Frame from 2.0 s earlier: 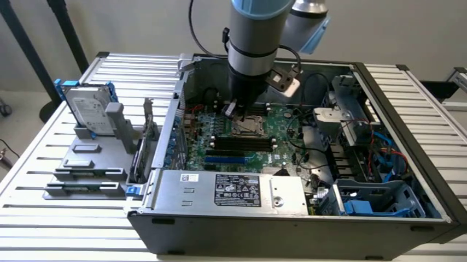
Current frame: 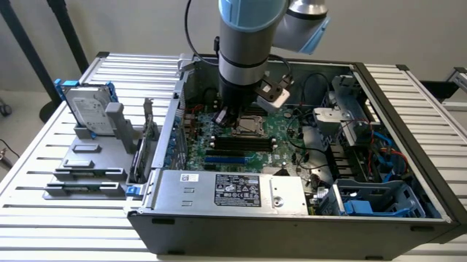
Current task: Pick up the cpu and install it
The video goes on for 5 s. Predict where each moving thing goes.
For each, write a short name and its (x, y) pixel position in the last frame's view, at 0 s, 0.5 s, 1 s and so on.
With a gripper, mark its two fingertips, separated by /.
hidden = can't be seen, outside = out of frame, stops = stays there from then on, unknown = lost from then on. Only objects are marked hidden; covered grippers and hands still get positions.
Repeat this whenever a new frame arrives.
gripper: (234, 125)/(234, 125) (234, 125)/(234, 125) (233, 126)/(233, 126) (232, 128)/(232, 128) (231, 130)/(231, 130) stops

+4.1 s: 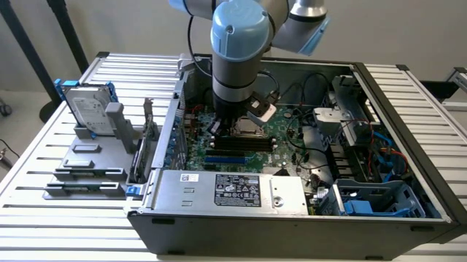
metal CPU socket lever: (233, 127) (232, 127) (232, 127) (232, 127) (231, 127) (231, 126) (231, 122) (231, 119) (231, 116) stops
gripper: (228, 132)/(229, 132) (228, 133)/(229, 133) (228, 133)/(229, 133) (228, 133)/(229, 133) (228, 133)/(229, 133) (228, 133)/(229, 133) (229, 129)/(229, 129) (228, 124)/(229, 124) (228, 120)/(228, 120) (227, 116)/(227, 116) (227, 116)/(227, 116)

